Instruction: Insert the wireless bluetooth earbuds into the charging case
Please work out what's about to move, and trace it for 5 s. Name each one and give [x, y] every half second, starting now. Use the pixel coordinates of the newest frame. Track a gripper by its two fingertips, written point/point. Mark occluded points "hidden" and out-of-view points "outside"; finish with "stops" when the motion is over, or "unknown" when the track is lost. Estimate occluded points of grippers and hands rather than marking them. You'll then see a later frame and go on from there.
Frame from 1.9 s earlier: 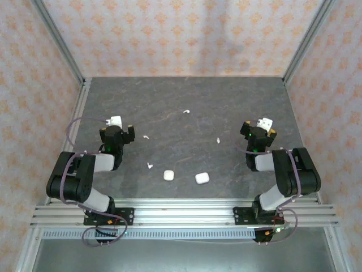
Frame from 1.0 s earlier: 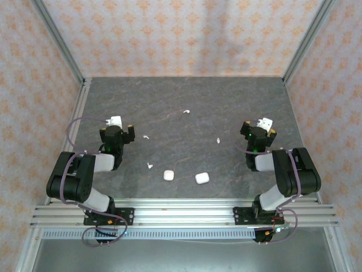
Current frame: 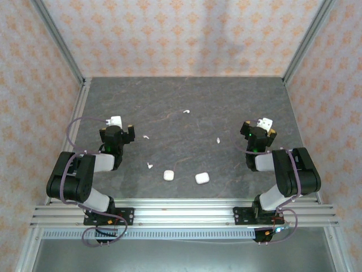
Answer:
white earbud charging case: [169, 175] [169, 175] [169, 175] [169, 175] hidden hidden hidden hidden hidden [195, 154] [196, 150]
robot's left gripper: [108, 128]/[128, 126] [99, 121]/[120, 116] [98, 125]/[119, 118] [136, 155]/[157, 159] [152, 169]/[172, 176] [162, 171]/[177, 176] [163, 173]/[175, 177] [165, 175]/[174, 178] [170, 168]/[177, 171] [191, 155]/[196, 160] [191, 149]/[197, 154]
robot's right gripper: [250, 122]/[269, 129] [252, 122]/[271, 129] [249, 114]/[267, 122] [220, 144]/[239, 149] [222, 150]/[242, 156] [219, 155]/[239, 161] [218, 156]/[237, 162] [217, 155]/[236, 162] [211, 149]/[227, 157] [201, 143]/[213, 150] [196, 145]/[206, 152]

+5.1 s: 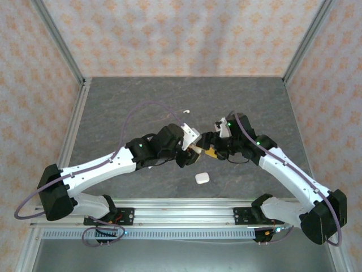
white earbud charging case: [196, 150] [197, 149] [196, 148] [193, 141] [190, 136] [189, 134] [188, 132] [186, 132] [182, 133] [174, 129] [159, 133]
robot's left gripper: [192, 149]/[198, 154] [194, 148]/[199, 154] [192, 145]/[199, 153] [175, 130]/[190, 141] [172, 131]/[184, 146] [185, 128]/[189, 134] [186, 132]/[187, 135] [183, 133]/[184, 134] [178, 135]/[179, 137] [171, 132]/[172, 133] [152, 133]/[154, 134]
robot's right gripper: [195, 145]/[205, 151] [197, 147]/[200, 148] [197, 145]/[198, 145] [196, 137]/[197, 137] [192, 133]/[193, 132] [191, 130]/[191, 130] [190, 128]/[190, 128] [188, 128]/[189, 128] [187, 126]/[190, 125] [192, 123]/[198, 122] [187, 124]/[196, 124]

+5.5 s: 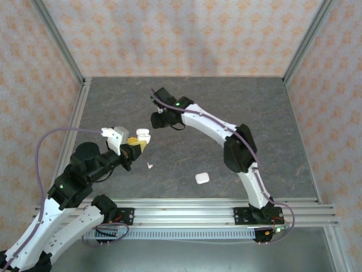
white earbud charging case: [143, 136] [142, 138] [141, 140] [140, 142] [142, 141] [150, 138] [154, 136] [150, 135] [147, 138] stops
white earbud: hidden hidden hidden hidden [162, 138] [169, 139] hidden hidden [174, 138] stops
robot's left gripper: [142, 140]/[143, 141] [140, 142]/[141, 143] [140, 144]/[141, 145] [138, 145]/[140, 146] [138, 145]/[140, 146] [149, 142]/[151, 143] [154, 137]/[156, 138] [149, 138]/[150, 139] [145, 142]/[146, 143] stops
robot's right gripper: [156, 124]/[164, 121] [145, 133]/[153, 130] [144, 133]/[152, 131] [141, 137]/[149, 133] [148, 135]/[152, 134] [185, 132]/[189, 132] [194, 135]/[201, 136] [171, 142]/[176, 143] [172, 137]/[178, 139] [175, 134]/[181, 135] [175, 135]/[180, 137]

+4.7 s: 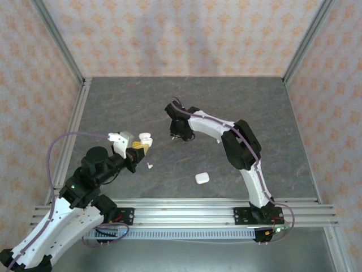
robot's right gripper: [176, 134]/[181, 136] [175, 136]/[179, 138] [174, 134]/[176, 134] [184, 132]/[187, 131] [174, 128]/[181, 128] [174, 132]/[180, 132] [173, 135]/[179, 135] [174, 134]/[179, 134] [175, 134]/[179, 134] [178, 135]/[180, 134] [178, 124]/[180, 124]

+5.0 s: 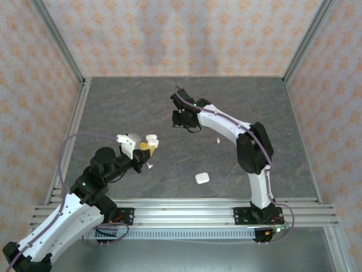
white earbud charging case: [152, 142] [150, 131] [154, 118] [153, 110] [153, 109] [152, 109] [152, 109] [152, 109] [151, 108] [152, 108] [156, 110]
robot's left gripper: [151, 146]/[152, 146] [149, 136]/[150, 136] [154, 122]/[155, 123] [153, 115]/[154, 116] [152, 113]/[153, 114] [152, 114]/[154, 115] [152, 114]/[153, 114] [152, 114]/[153, 115] [152, 113]/[153, 114] [152, 112]/[153, 113] [156, 116]/[157, 117]
robot's right gripper: [178, 123]/[180, 124] [176, 110]/[179, 111] [165, 99]/[167, 100] [159, 100]/[160, 100] [157, 102]/[159, 102] [156, 104]/[157, 104] [156, 105]/[157, 105] [156, 107]/[159, 107] [153, 107]/[160, 107] [155, 104]/[164, 103] [169, 99]/[171, 99]

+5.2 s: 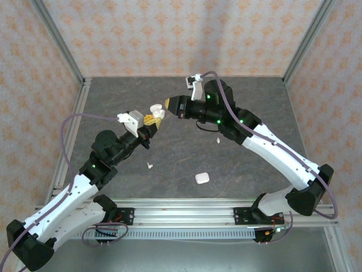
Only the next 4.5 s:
white earbud charging case: [157, 112] [157, 112] [157, 112] [157, 111] [157, 111] [157, 114] [156, 120] [156, 122] stops
white earbud: [161, 112] [161, 112] [160, 112] [158, 111] [157, 112] [157, 115] [156, 120] [156, 122] stops
robot's left gripper: [156, 117]/[158, 118] [156, 117]/[158, 118] [156, 117]/[158, 118] [157, 117]/[158, 118] [157, 116]/[158, 117] [156, 120]/[157, 121] [155, 125]/[157, 126] [154, 126]/[156, 127] stops
robot's right gripper: [166, 103]/[168, 103] [164, 110]/[165, 111] [163, 113]/[164, 113] [159, 115]/[160, 115] [158, 116]/[159, 117] [185, 95]/[187, 96] [185, 108]/[193, 110] [188, 109]/[197, 110] [188, 106]/[196, 108] [187, 109]/[194, 111]

